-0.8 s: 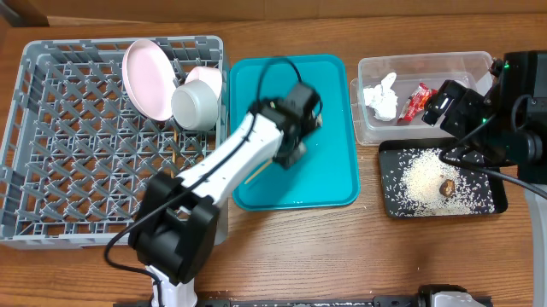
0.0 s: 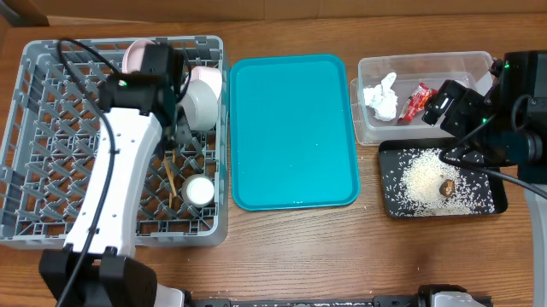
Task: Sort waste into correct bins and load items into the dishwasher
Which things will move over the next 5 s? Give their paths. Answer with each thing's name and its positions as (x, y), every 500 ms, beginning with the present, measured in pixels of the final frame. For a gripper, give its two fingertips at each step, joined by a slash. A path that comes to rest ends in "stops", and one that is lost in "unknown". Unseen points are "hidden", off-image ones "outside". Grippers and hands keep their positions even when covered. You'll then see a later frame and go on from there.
robot's left gripper: (161, 145)/(161, 145) (168, 164)/(169, 164) (168, 159)/(168, 159) (161, 156)/(166, 157) (142, 162)/(185, 164) (145, 128)/(197, 128) (157, 130)/(207, 129) stops
robot's right gripper: (427, 105)/(473, 130) (427, 105)/(473, 130) (427, 105)/(473, 130) (427, 105)/(473, 130) (427, 105)/(473, 130) (427, 105)/(473, 130) (429, 105)/(475, 131) (459, 126)/(506, 147) (416, 155)/(453, 161) (409, 168)/(443, 173) (409, 168)/(443, 174)

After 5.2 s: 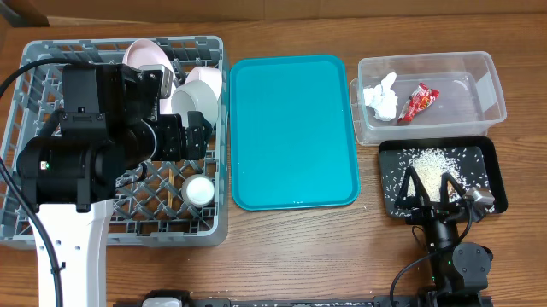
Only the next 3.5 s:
robot's left gripper: (160, 129)/(209, 129) (158, 129)/(207, 129) (152, 149)/(204, 157) (164, 171)/(212, 182) (167, 175)/(212, 186) stops

